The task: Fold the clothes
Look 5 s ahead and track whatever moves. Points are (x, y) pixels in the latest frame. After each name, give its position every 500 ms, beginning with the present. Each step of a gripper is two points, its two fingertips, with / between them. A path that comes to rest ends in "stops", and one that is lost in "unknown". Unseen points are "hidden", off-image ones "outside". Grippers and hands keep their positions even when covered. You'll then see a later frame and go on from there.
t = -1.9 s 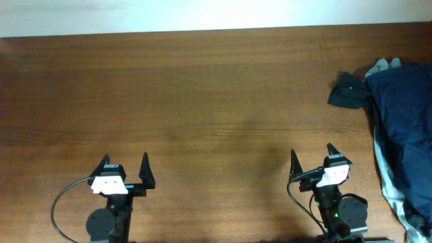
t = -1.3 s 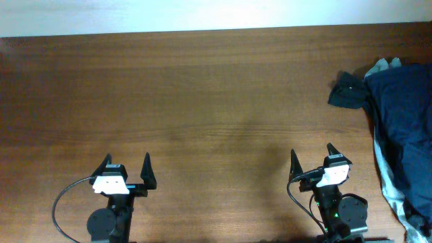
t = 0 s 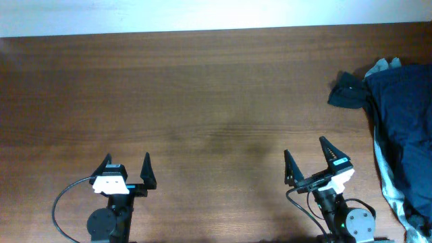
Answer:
navy blue shorts: (409, 132) (409, 132) (409, 132) (409, 132) (409, 132) (409, 132) (409, 132) (409, 132) (410, 128) (304, 124) (265, 128)
robot's right gripper: (287, 150)/(321, 137) (284, 154)/(315, 143) (307, 99)/(345, 101) (384, 93)/(411, 116) (377, 101)/(400, 120) (389, 111)/(390, 111) (394, 77)/(415, 90) (372, 108)/(396, 120) (388, 111)/(388, 111) (284, 59)/(285, 59) (174, 125)/(186, 115)

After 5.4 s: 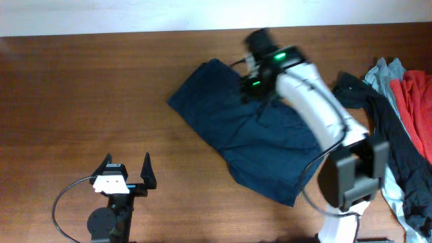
navy blue shorts: (251, 133) (251, 133) (241, 146) (236, 153) (236, 153) (225, 152) (219, 146) (217, 138) (217, 138) (217, 137) (214, 135)
robot's left gripper: (111, 155)/(147, 154) (113, 150)/(149, 152) (124, 148)/(160, 156) (114, 128)/(150, 127) (145, 107)/(172, 106) (174, 124)/(174, 124) (150, 139)/(150, 139) (134, 144)/(154, 140) (139, 89)/(169, 91) (152, 83)/(170, 88) (150, 79)/(153, 80)
robot's right gripper: (246, 96)/(268, 94) (245, 116)/(247, 116) (208, 152)/(208, 152) (225, 119)/(228, 119) (261, 118)/(275, 122) (282, 152)/(283, 152) (277, 137)/(277, 137) (295, 102)/(295, 103) (278, 114)/(300, 121) (276, 117)/(292, 123) (277, 116)/(290, 121)

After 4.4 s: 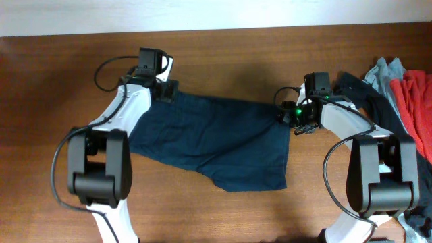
navy blue shorts: (217, 138) (214, 136) (211, 134) (208, 132) (216, 114) (221, 102) (220, 101) (219, 100) stops
robot's left gripper: (150, 84)/(171, 89) (153, 83)/(153, 83) (140, 108)/(150, 110) (144, 132)/(151, 132) (153, 111)/(160, 111) (158, 80)/(177, 81) (145, 63)/(163, 65) (159, 71)/(163, 72) (157, 69)/(158, 69) (157, 96)/(158, 96) (157, 96)/(158, 96)
robot's right gripper: (276, 117)/(293, 123) (278, 118)/(290, 122) (265, 131)/(270, 132) (253, 164)/(259, 164) (256, 138)/(262, 138) (268, 106)/(283, 110) (268, 99)/(284, 103) (268, 99)/(284, 104) (278, 99)/(297, 103) (281, 76)/(302, 81) (271, 70)/(287, 75)

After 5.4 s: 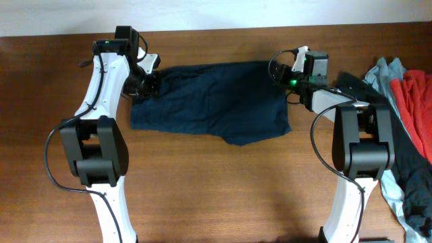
navy blue shorts: (216, 102) (216, 102) (216, 102) (216, 101) (216, 103) (213, 109) (212, 122) (215, 128) (215, 132) (214, 130) (202, 115)
robot's left gripper: (157, 95)/(158, 95) (157, 94)/(158, 94) (157, 93)/(158, 93) (150, 87)/(151, 87) (146, 106)/(148, 106) (144, 133)/(145, 133) (142, 162)/(147, 161) (137, 165)/(152, 164) (146, 111)/(152, 111) (155, 101)/(155, 101) (148, 63)/(148, 63)
robot's right gripper: (270, 69)/(283, 72) (267, 68)/(280, 72) (272, 71)/(272, 71) (284, 63)/(284, 63) (286, 98)/(286, 98) (278, 137)/(278, 137) (286, 171)/(289, 171) (295, 182)/(312, 181) (277, 136)/(285, 137) (271, 119)/(277, 120) (268, 111)/(277, 112)

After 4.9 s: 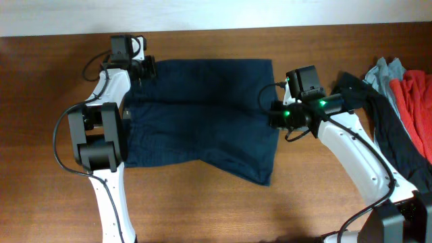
navy blue shorts: (202, 115) (201, 115) (201, 115) (200, 115) (201, 115) (201, 115) (201, 115) (201, 117) (201, 125) (200, 132) (200, 134)
robot's left gripper: (150, 65)/(150, 65) (138, 74)/(138, 74) (119, 104)/(120, 104) (126, 152)/(130, 150) (132, 165)/(132, 165) (118, 160)/(130, 155) (121, 164)/(136, 158) (131, 167)/(131, 167) (119, 179)/(119, 179) (120, 185)/(120, 185) (108, 174)/(123, 164)
robot's right gripper: (270, 116)/(277, 117) (262, 131)/(286, 134) (267, 148)/(293, 150) (267, 150)/(294, 151) (265, 150)/(295, 150) (260, 167)/(281, 168) (266, 177)/(266, 177) (254, 175)/(268, 176) (283, 176)/(283, 176) (287, 183)/(287, 183) (270, 163)/(285, 164)

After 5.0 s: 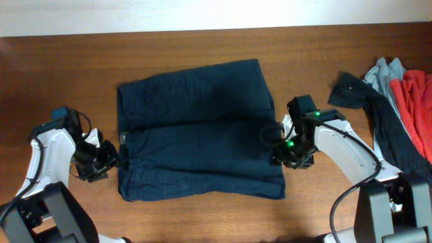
navy blue shorts: (200, 134) (200, 137) (200, 138) (200, 138) (200, 138) (206, 137) (223, 134) stops
robot's left gripper: (108, 174)/(123, 164) (134, 186)/(134, 186) (140, 199)/(145, 195) (120, 153)/(128, 149) (133, 108)/(137, 107) (147, 97)/(150, 97) (132, 76)/(142, 74) (118, 92)/(118, 92) (116, 126)/(118, 125) (128, 179)/(144, 172) (144, 189)/(157, 183)
robot's right gripper: (270, 163)/(285, 164) (272, 180)/(290, 182) (281, 181)/(288, 182) (276, 138)/(296, 141) (252, 92)/(257, 93) (269, 101)/(271, 102) (292, 110)/(299, 112) (310, 99)/(329, 105) (313, 132)/(334, 137) (276, 162)/(303, 164) (275, 177)/(302, 181)

